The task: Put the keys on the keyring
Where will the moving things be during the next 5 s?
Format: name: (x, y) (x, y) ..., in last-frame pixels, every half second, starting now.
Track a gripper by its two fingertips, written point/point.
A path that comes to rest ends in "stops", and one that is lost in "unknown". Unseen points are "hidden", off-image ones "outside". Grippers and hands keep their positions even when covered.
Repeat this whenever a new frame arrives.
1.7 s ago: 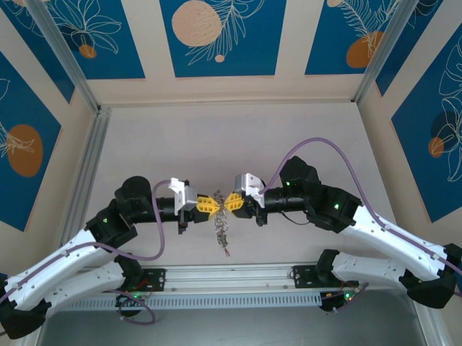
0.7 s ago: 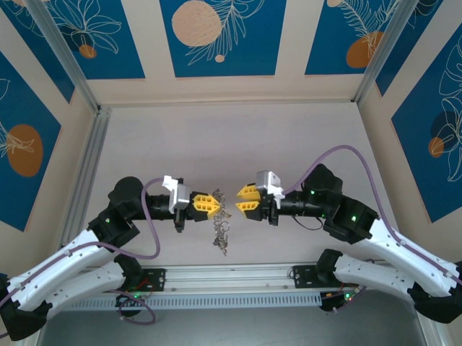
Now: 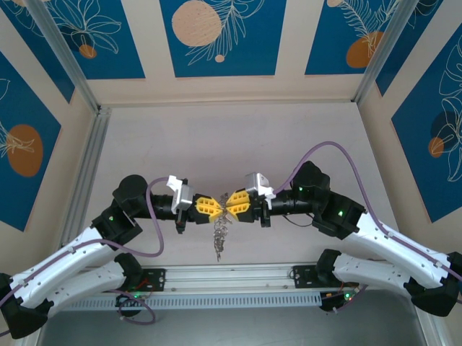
robot's left gripper: (222, 209)/(222, 209) (221, 207)/(221, 207) (221, 206)/(221, 206) (217, 196)/(217, 203) (215, 195)/(216, 203) (216, 199)/(217, 207) (215, 201)/(215, 209) (218, 203)/(218, 207) (218, 207)/(218, 207) stops

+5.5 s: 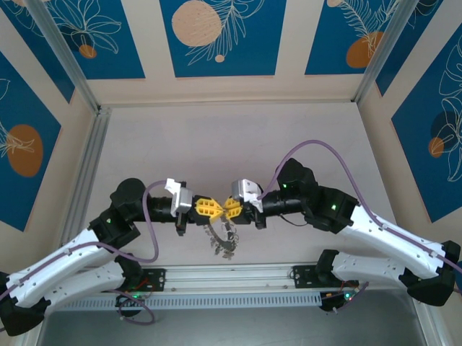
large metal keyring with keys: (223, 230) (223, 228) (222, 226) (222, 224) (222, 223) (219, 229) (221, 226) (222, 222) (223, 218) (220, 219) (217, 220)
robot's left gripper: (222, 211)/(222, 211) (220, 206)/(220, 206) (220, 207)/(220, 207) (219, 208)/(219, 208) (219, 208)/(219, 208) (219, 208)/(219, 208) (218, 199)/(218, 203) (215, 196)/(216, 203) (215, 202)/(215, 202) (216, 206)/(216, 206) (218, 207)/(218, 207)
robot's right gripper: (223, 215)/(223, 210) (234, 216)/(235, 200) (228, 209)/(229, 197) (226, 212)/(226, 201) (227, 217)/(227, 204) (222, 212)/(222, 205) (223, 204)/(223, 204) (219, 203)/(219, 202) (219, 203)/(219, 202) (221, 207)/(221, 203) (221, 213)/(221, 207)

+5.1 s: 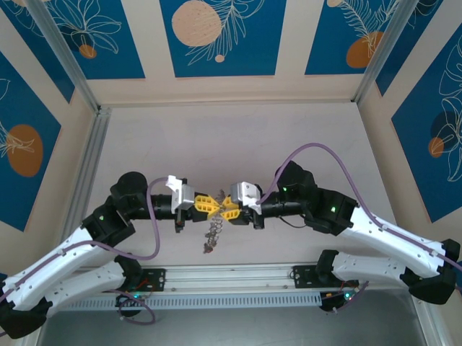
large metal keyring with keys: (216, 220) (218, 220) (219, 220) (221, 220) (222, 218) (223, 216) (222, 220) (223, 219) (223, 202) (226, 193) (232, 190)
robot's left gripper: (219, 207)/(219, 207) (220, 206)/(220, 206) (221, 205)/(221, 205) (222, 204)/(222, 205) (219, 197)/(220, 206) (220, 204)/(220, 204) (220, 207)/(220, 207) (221, 203)/(221, 203) (214, 188)/(214, 188) (235, 178)/(235, 178) (237, 173)/(245, 179)
robot's right gripper: (221, 215)/(221, 208) (224, 211)/(224, 208) (225, 210)/(225, 209) (227, 208)/(227, 208) (225, 204)/(225, 204) (223, 206)/(224, 205) (227, 212)/(227, 203) (227, 216)/(227, 209) (247, 189)/(258, 174) (262, 184)/(285, 168) (281, 177)/(307, 167)

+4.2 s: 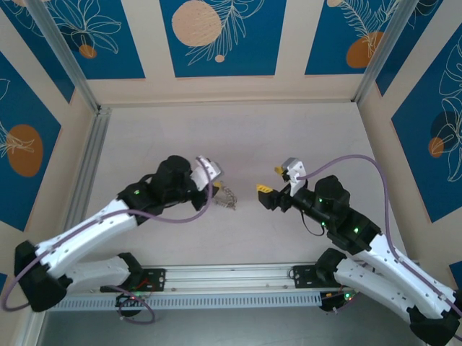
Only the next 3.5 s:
large metal keyring with keys: (222, 194) (228, 192) (235, 190) stops
robot's left gripper: (219, 185)/(219, 185) (242, 172)/(243, 173) (223, 170)/(238, 181) (147, 176)/(175, 181) (121, 173)/(148, 169) (126, 168)/(151, 165) (130, 165)/(155, 163) (130, 165)/(155, 163)
robot's right gripper: (258, 185)/(275, 169) (269, 182)/(294, 169) (284, 172)/(310, 167) (292, 168)/(318, 168) (294, 153)/(319, 152) (296, 149)/(321, 148) (295, 151)/(320, 150) (294, 159)/(318, 159)

